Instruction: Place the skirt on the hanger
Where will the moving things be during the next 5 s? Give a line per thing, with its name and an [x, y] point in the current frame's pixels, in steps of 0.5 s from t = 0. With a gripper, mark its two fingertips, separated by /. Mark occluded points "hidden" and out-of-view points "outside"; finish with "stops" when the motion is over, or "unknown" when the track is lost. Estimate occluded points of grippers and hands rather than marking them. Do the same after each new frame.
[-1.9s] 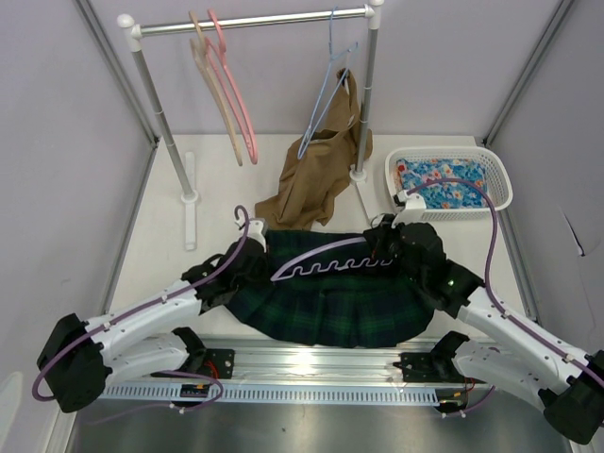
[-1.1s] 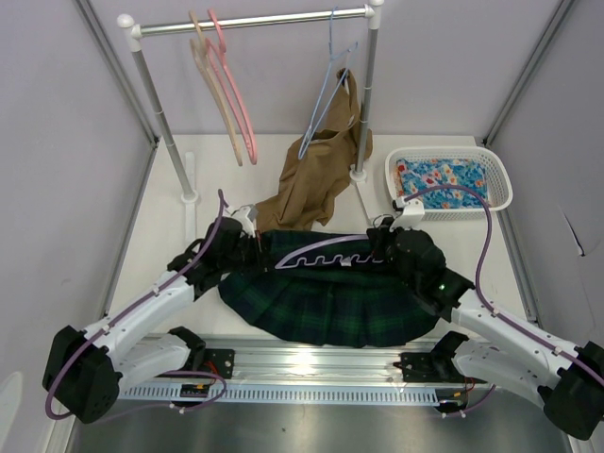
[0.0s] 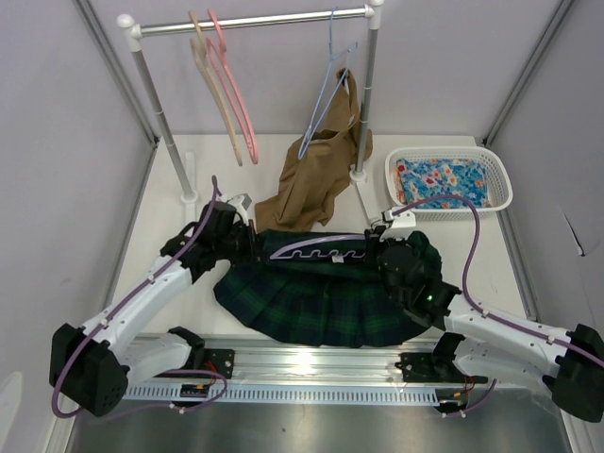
lilac hanger with wavy bar: [344, 248] [338, 251] [335, 251] [332, 250] [335, 246] [339, 248] [346, 249] [351, 247] [356, 243] [357, 253] [359, 258]
robot's left gripper: [268, 257]/[268, 257] [262, 252]/[262, 252] [258, 251]/[258, 251] [258, 249]/[258, 249] [260, 243]/[260, 243] [265, 239]/[265, 239] [270, 241]/[270, 241] [269, 256]/[269, 256] [271, 256]/[271, 256] [272, 246]/[272, 246] [272, 245]/[272, 245]
robot's right gripper: [369, 230]/[369, 230] [364, 239]/[364, 239] [353, 247]/[353, 247] [354, 240]/[354, 240] [364, 233]/[364, 233] [370, 240]/[370, 240] [376, 242]/[376, 242] [384, 235]/[384, 235] [395, 229]/[395, 229] [392, 237]/[392, 237] [387, 240]/[387, 240]

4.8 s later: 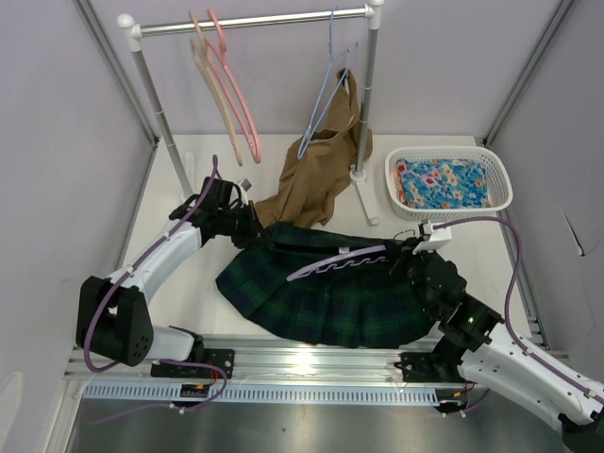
lilac hanger with wavy bar: [357, 259] [362, 258] [361, 249] [358, 242] [354, 240] [352, 239] stops
robot's left gripper: [272, 244]/[272, 244] [270, 244]/[270, 244] [267, 254]/[267, 254] [268, 255]/[268, 255] [268, 251]/[268, 251] [268, 249]/[268, 249] [267, 252]/[267, 252] [267, 251]/[267, 251] [271, 252]/[271, 252] [273, 255]/[273, 255] [275, 250]/[275, 250]
robot's right gripper: [388, 240]/[388, 240] [388, 235]/[388, 235] [388, 225]/[388, 225] [388, 217]/[388, 217] [388, 215]/[388, 215] [382, 217]/[382, 217] [381, 212]/[381, 212] [378, 216]/[378, 216] [384, 212]/[384, 212] [386, 212]/[386, 212] [382, 215]/[382, 215]

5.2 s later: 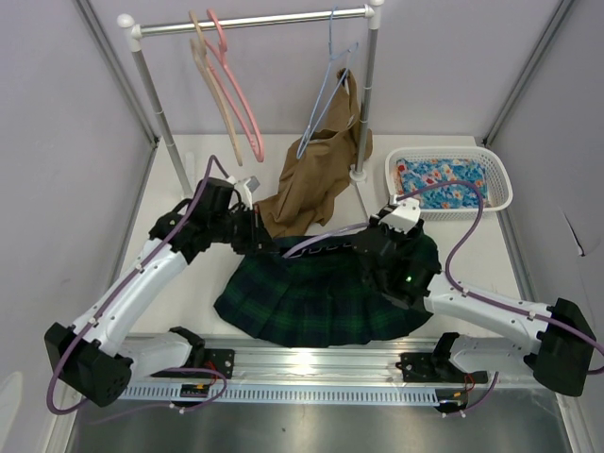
robot's left gripper: [278, 250]/[278, 250] [278, 241]/[278, 241] [279, 250]/[279, 250] [285, 251]/[285, 251] [282, 245]/[289, 245] [281, 244]/[290, 246] [281, 243]/[292, 249] [278, 238]/[289, 246] [277, 234]/[289, 243] [287, 239]/[291, 242] [287, 234]/[291, 237]
robot's right gripper: [381, 215]/[381, 215] [380, 215]/[380, 215] [377, 217]/[377, 218] [370, 222]/[370, 222] [374, 223]/[374, 223] [371, 224]/[371, 224] [370, 222]/[370, 222] [368, 223]/[368, 223] [368, 223]/[368, 223] [370, 223]/[370, 223] [373, 217]/[376, 217]

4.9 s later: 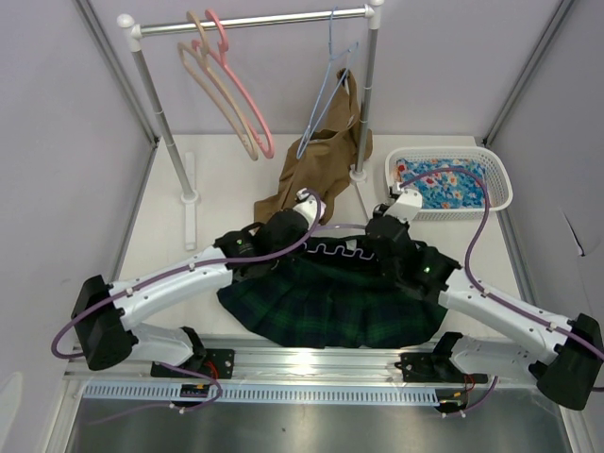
green plaid skirt: [333, 293] [330, 290] [327, 289] [325, 288] [323, 284] [320, 281] [317, 280] stops
lilac hanger with wavy bar: [349, 241] [347, 235] [345, 234] [343, 233] [341, 227] [337, 223] [335, 224] [334, 226] [333, 228] stops
robot's left gripper: [288, 236]/[291, 238] [281, 233]/[284, 235] [276, 236]/[279, 237] [275, 235]/[278, 237] [273, 231]/[276, 232] [268, 227]/[271, 229] stops
robot's right gripper: [374, 220]/[375, 220] [398, 202]/[413, 207] [416, 229]/[428, 234] [405, 236]/[411, 238] [415, 231]/[415, 231] [413, 215]/[416, 216] [376, 215]/[392, 216] [350, 217]/[371, 213] [342, 189]/[366, 189] [342, 189]/[361, 192] [356, 191]/[357, 191]

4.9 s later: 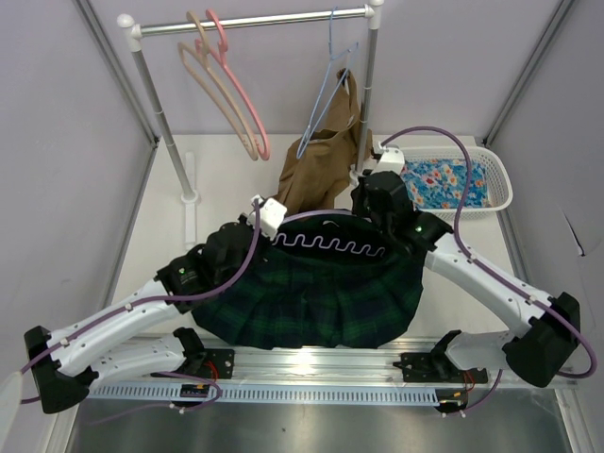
green plaid skirt: [312, 280] [314, 277] [307, 277] [303, 279] [303, 279] [306, 280] [308, 281] [303, 280] [298, 279] [292, 279] [286, 280]
lilac hanger with wavy bar: [329, 231] [330, 225] [327, 224] [320, 225] [318, 227] [316, 231] [312, 235] [302, 236] [291, 236] [281, 238] [272, 243]
robot's left gripper: [269, 227]/[271, 228] [267, 218]/[270, 220] [266, 207]/[281, 218] [273, 185]/[292, 205] [307, 197]/[321, 220] [327, 205]/[333, 218] [326, 215]/[327, 217] [310, 214]/[311, 216] [297, 218]/[298, 220] [279, 218]/[280, 220] [264, 224]/[265, 225]
robot's right gripper: [355, 192]/[355, 192] [359, 184]/[360, 184] [348, 181]/[349, 181] [344, 174]/[345, 174] [342, 179]/[342, 179] [339, 183]/[339, 183] [334, 183]/[334, 183] [315, 185]/[331, 177] [323, 167]/[361, 158] [321, 104]/[355, 105] [301, 124]/[328, 123]

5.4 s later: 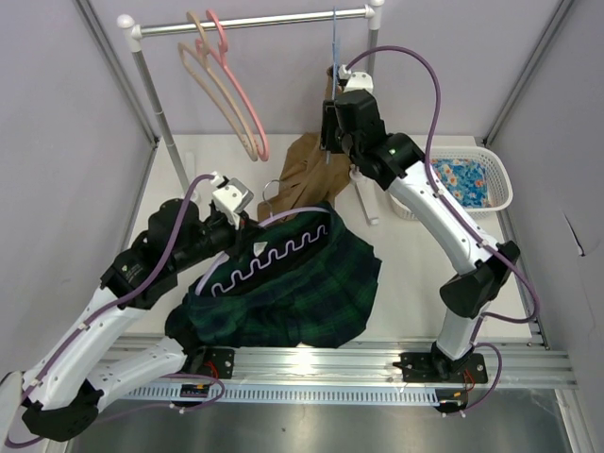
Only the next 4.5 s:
green plaid skirt: [280, 281] [271, 270] [259, 255] [246, 252] [222, 235] [213, 219] [211, 203] [224, 190] [243, 179] [240, 160]
lilac hanger with wavy bar: [265, 246] [253, 226] [243, 208] [229, 206] [202, 197] [191, 178] [189, 160] [208, 142] [230, 119] [231, 102]
beige hanger: [219, 92] [219, 92] [219, 92] [219, 92] [210, 92] [211, 84] [213, 80] [211, 87] stops
pink hanger: [234, 90] [234, 90] [234, 90] [233, 90] [228, 89] [226, 82] stops
robot's left gripper: [263, 227]/[264, 228] [254, 203]/[255, 204] [243, 179]/[244, 180] [230, 179]/[231, 180] [193, 168]/[195, 169] [186, 156]/[188, 157] [166, 130]/[169, 131] [206, 110]/[208, 110] [226, 91]/[228, 92] [230, 73]/[232, 74]
robot's right gripper: [324, 133]/[339, 132] [353, 122]/[359, 122] [365, 119]/[369, 119] [362, 123]/[368, 123] [354, 126]/[360, 126] [356, 126]/[362, 126] [358, 128]/[364, 128] [362, 131]/[368, 131] [376, 135]/[381, 134] [381, 137]/[387, 137]

